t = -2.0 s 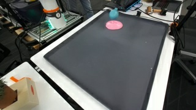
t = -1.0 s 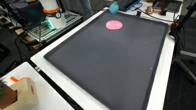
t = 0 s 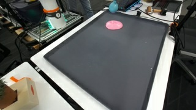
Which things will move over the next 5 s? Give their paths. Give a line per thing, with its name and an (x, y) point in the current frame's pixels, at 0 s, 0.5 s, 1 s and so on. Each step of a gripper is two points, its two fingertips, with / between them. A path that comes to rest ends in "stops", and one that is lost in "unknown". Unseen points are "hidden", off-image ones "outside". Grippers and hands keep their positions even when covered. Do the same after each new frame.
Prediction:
teal bulb-shaped tool: (114, 7) (117, 7) (119, 7) (119, 7) (119, 8) (118, 10) (117, 11) (117, 12) (116, 14) stops
gripper: outside outside (121, 0)/outside (120, 3)/outside (119, 5)/outside (118, 9)/(119, 3) (117, 10)/(118, 4) (116, 13)/(116, 6) (115, 15)/(115, 9) stops

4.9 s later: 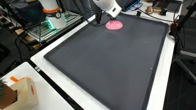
teal bulb-shaped tool: (116, 16) (116, 16) (117, 15) (117, 13) (116, 12) (115, 11) (116, 9) (116, 7) (115, 5) stops
gripper: (115, 17)/(115, 11) (115, 17)/(115, 11) (116, 16)/(117, 9) (116, 12)/(117, 6) (116, 9)/(118, 4) (116, 6)/(118, 1) (117, 2)/outside outside outside stops

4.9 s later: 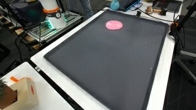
teal bulb-shaped tool: (115, 5) (119, 4) (122, 5) (120, 10) (118, 13) (117, 16) (116, 18) (116, 20) (116, 22) stops
gripper: outside outside outside (120, 7)/(121, 1) (115, 14)/(116, 7) (115, 18)/(116, 11) (116, 20)/(117, 13) (116, 22)/(118, 16) (117, 24)/(118, 18) (116, 25)/(118, 19) (116, 25)/(118, 19)

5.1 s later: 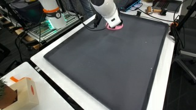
teal bulb-shaped tool: (115, 23) (115, 23) (115, 23) (116, 23) (117, 22) (118, 21) (118, 16) (118, 11) (117, 10) (116, 8) (115, 7)
gripper: (116, 25)/(118, 20) (116, 25)/(118, 20) (115, 26)/(118, 20) (116, 25)/(118, 19) (117, 23)/(119, 17) (117, 20)/(119, 15) (119, 13)/(120, 8) (119, 6)/(121, 2) (119, 2)/outside outside outside

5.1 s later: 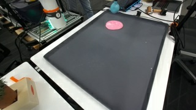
teal bulb-shaped tool: (115, 7) (114, 8) (111, 8) (109, 11) (106, 13) (105, 15) (105, 18) (105, 19) (106, 20) (107, 19) (109, 15)
gripper: outside outside outside outside/(116, 2) (110, 3)/(114, 7) (110, 5)/(113, 9) (110, 8)/(113, 12) (110, 9)/(113, 14) (111, 11)/(114, 15) (112, 9)/(115, 13) (113, 5)/(116, 8)

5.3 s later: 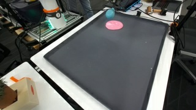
teal bulb-shaped tool: (110, 13) (112, 11) (112, 9) (112, 9) (115, 9) (119, 9) (119, 10) (118, 11) stops
gripper: (114, 3)/(117, 6) outside/(118, 1) outside outside (119, 0)/outside (119, 5)/(122, 0) (118, 7)/(121, 2) (117, 10)/(119, 4) (116, 11)/(118, 4) stops

